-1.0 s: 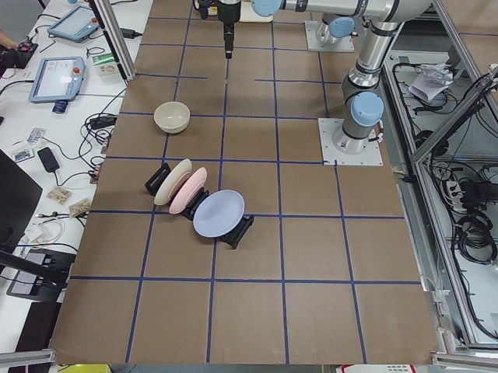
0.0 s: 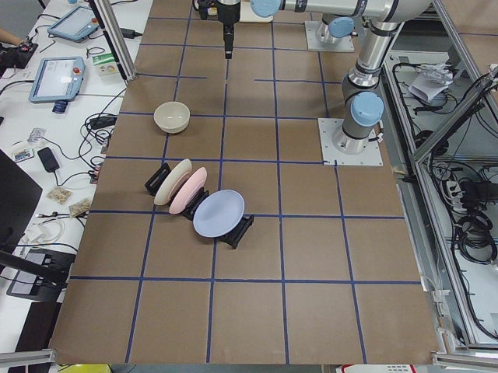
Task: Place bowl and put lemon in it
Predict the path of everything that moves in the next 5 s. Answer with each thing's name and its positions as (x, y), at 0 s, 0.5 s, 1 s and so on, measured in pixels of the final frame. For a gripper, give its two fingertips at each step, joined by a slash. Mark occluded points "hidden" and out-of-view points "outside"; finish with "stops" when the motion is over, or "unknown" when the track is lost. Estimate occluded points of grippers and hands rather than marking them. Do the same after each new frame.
cream bowl: (172, 117) (172, 117) (172, 117) (172, 117) (172, 117) (172, 117) (172, 117) (172, 117) (173, 115) (177, 107) (181, 99)
right gripper: (229, 58)/(229, 54) (229, 58)/(229, 54) (228, 59)/(228, 55) (215, 72)/(216, 67) (203, 85)/(204, 79) (190, 100)/(191, 94) (178, 122)/(179, 114) (170, 136)/(172, 128) (171, 137)/(172, 129) (175, 126)/(176, 120) (180, 115)/(180, 112)

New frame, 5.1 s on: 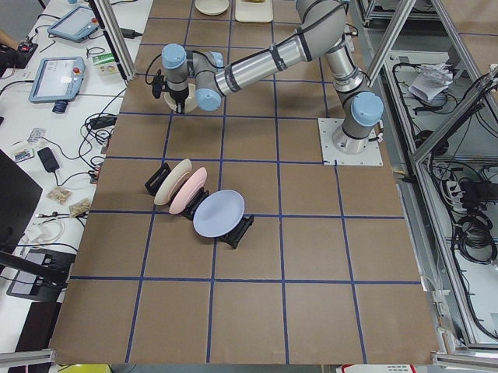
cream bowl: (181, 98) (206, 76) (223, 64) (225, 68) stops
yellow lemon: hidden hidden (207, 3) (207, 10) (208, 22) (213, 39) (219, 57) (222, 65) (224, 69) (226, 72) (226, 72)
right gripper: (181, 113)/(181, 110) (206, 91)/(206, 88) (223, 78)/(223, 75) (224, 83)/(225, 79) (225, 83)/(226, 78) (226, 74)/(226, 70) (226, 66)/(226, 61) stops
left gripper: outside outside outside outside (207, 25)/(209, 19) (212, 43)/(214, 37) (217, 60)/(219, 54) (219, 64)/(221, 58) (219, 60)/(221, 55) (219, 57)/(221, 52) outside

